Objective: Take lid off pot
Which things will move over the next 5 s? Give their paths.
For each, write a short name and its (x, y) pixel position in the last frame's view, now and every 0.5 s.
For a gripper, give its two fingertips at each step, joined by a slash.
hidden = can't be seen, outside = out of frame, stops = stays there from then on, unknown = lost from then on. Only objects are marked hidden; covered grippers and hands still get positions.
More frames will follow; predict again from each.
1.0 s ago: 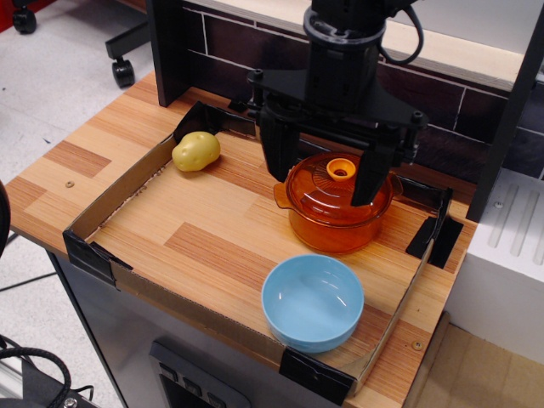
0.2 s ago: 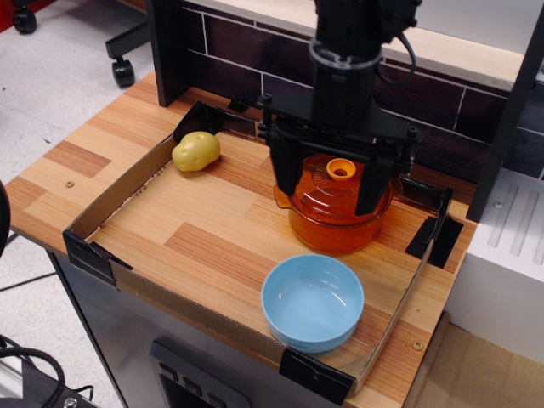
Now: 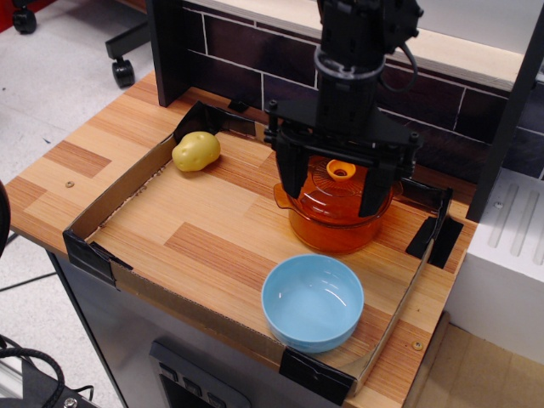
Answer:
orange transparent lid: (338, 188) (338, 188) (338, 188) (344, 187) (348, 189) (327, 161) (263, 155) (197, 159) (173, 174) (165, 203) (167, 220)
black robot gripper: (292, 196)/(367, 215) (303, 186)/(374, 204) (309, 172)/(377, 189) (323, 179)/(368, 189) (328, 183)/(365, 190) (303, 153)/(342, 159) (234, 142)/(272, 149) (168, 148)/(200, 156) (146, 163)/(174, 173) (136, 190)/(167, 203) (126, 198)/(176, 222)

